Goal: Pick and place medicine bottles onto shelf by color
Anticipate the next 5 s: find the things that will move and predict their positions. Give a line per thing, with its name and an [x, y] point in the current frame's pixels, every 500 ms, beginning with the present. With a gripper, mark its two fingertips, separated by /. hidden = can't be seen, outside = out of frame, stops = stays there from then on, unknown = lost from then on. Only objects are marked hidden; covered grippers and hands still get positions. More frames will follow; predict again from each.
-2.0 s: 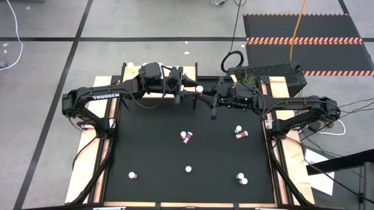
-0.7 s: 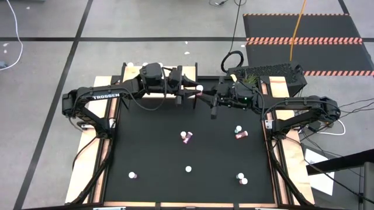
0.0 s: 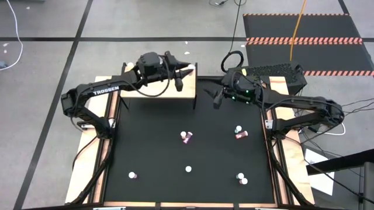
red medicine bottle: [191, 69] [177, 64] [175, 67] [173, 68] stops
left gripper: [191, 64]/[193, 70] [176, 58]/[180, 63] [174, 62]/[178, 66] [171, 64]/[176, 67] [171, 65]/[177, 67] [171, 64]/[176, 66] [170, 63]/[175, 66] [170, 63]/[175, 66] [168, 62]/[175, 66] [166, 60]/[175, 67] [162, 86]/[165, 95]
right gripper: [203, 89]/[208, 79] [210, 88]/[215, 79] [211, 86]/[216, 77] [211, 85]/[217, 76] [211, 86]/[216, 77] [212, 85]/[217, 76] [212, 83]/[218, 75] [213, 82]/[218, 74] [212, 82]/[218, 73] [212, 82]/[217, 73] [208, 96]/[211, 88]

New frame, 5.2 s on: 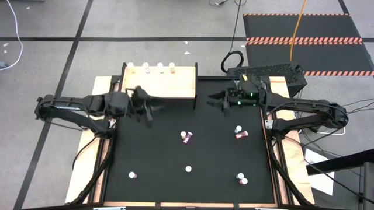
yellow medicine bottle: [183, 135] [183, 135] [183, 135] [183, 135] [183, 135] [183, 135] [183, 135] [183, 134] [171, 117] [141, 89] hidden
left gripper: [163, 98]/[163, 109] [165, 131]/[167, 141] [157, 138]/[158, 146] [166, 134]/[166, 143] [175, 129]/[174, 141] [183, 127]/[181, 139] [184, 129]/[183, 139] [186, 131]/[184, 139] [172, 114]/[170, 120] [138, 83]/[141, 89] [130, 73]/[135, 79]
right gripper: [207, 103]/[208, 96] [209, 130]/[210, 123] [211, 132]/[213, 127] [213, 129]/[216, 123] [216, 125]/[218, 119] [218, 122]/[220, 116] [218, 123]/[220, 117] [218, 123]/[220, 117] [218, 120]/[220, 114] [217, 113]/[219, 108] [216, 109]/[219, 104]

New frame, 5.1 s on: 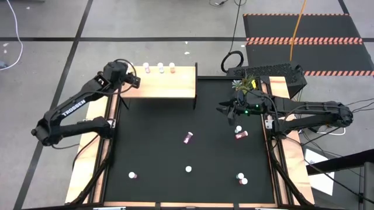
left gripper: [128, 71]/[133, 76] [129, 71]/[134, 76] [128, 71]/[134, 77] [127, 71]/[136, 79] [132, 82]/[140, 92] [143, 117]/[145, 130] [137, 153]/[136, 167] [135, 168]/[133, 181] [136, 169]/[135, 180] [137, 168]/[135, 177] [137, 167]/[135, 174]
right gripper: [216, 109]/[219, 103] [216, 109]/[219, 103] [216, 109]/[219, 103] [216, 108]/[218, 103] [214, 107]/[216, 102] [213, 115]/[214, 110] [213, 125]/[214, 120] stops

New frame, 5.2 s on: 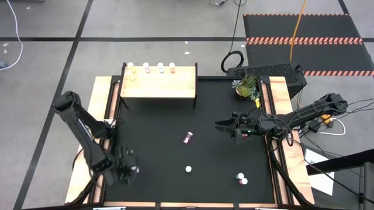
purple medicine bottle: [136, 169] hidden [151, 80] hidden hidden [147, 75] stops
left gripper: [137, 166]/[136, 173] [144, 115]/[144, 122] [152, 77]/[151, 83] [150, 75]/[149, 81] [149, 73]/[147, 80] [149, 71]/[147, 81] [154, 81]/[153, 93] [170, 111]/[169, 124] [183, 144]/[181, 158] [192, 143]/[192, 157] [210, 134]/[211, 145]
right gripper: [215, 127]/[215, 122] [214, 123]/[214, 118] [212, 117]/[213, 111] [213, 114]/[213, 109] [213, 113]/[213, 109] [214, 113]/[214, 108] [215, 114]/[216, 109] [216, 121]/[216, 115] [217, 135]/[218, 129] [228, 132]/[229, 126] [237, 134]/[238, 127]

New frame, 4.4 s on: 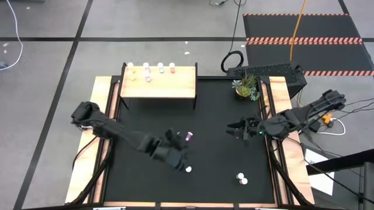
left gripper: [188, 145]/[188, 159] [206, 136]/[207, 148] [220, 129]/[222, 139] [220, 130]/[221, 141] [220, 132]/[220, 143] [220, 133]/[220, 144] [219, 133]/[218, 145] [212, 125]/[212, 136] [207, 119]/[210, 129] [206, 117]/[209, 127] [205, 115]/[209, 125]
right gripper: [226, 131]/[227, 125] [235, 134]/[236, 127] [243, 136]/[244, 129] [243, 138]/[243, 130] [242, 140]/[242, 131] [241, 140]/[241, 132] [238, 139]/[238, 130] [235, 136]/[236, 126] [235, 134]/[236, 125] stops

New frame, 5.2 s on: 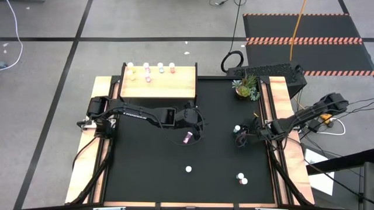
teal medicine bottle: [237, 129] [237, 128] [228, 129] [220, 127] [212, 122] [205, 110] [198, 99] [178, 74] [163, 73] stops
left gripper: [205, 114]/[209, 124] [209, 113]/[210, 124] [217, 116]/[217, 129] [219, 118]/[218, 130] [216, 115]/[215, 126] [207, 105]/[207, 114] [199, 94]/[199, 103] [178, 70]/[182, 76] [164, 69]/[169, 73] [158, 68]/[164, 71] [159, 69]/[165, 72]
right gripper: [235, 133]/[236, 126] [235, 132]/[235, 126] [225, 132]/[226, 126] [217, 131]/[217, 125] [213, 127]/[213, 120] [217, 120]/[218, 112] [220, 114]/[223, 104] [224, 108]/[228, 97] [224, 109]/[229, 99] [224, 106]/[230, 96] [224, 106]/[229, 96]

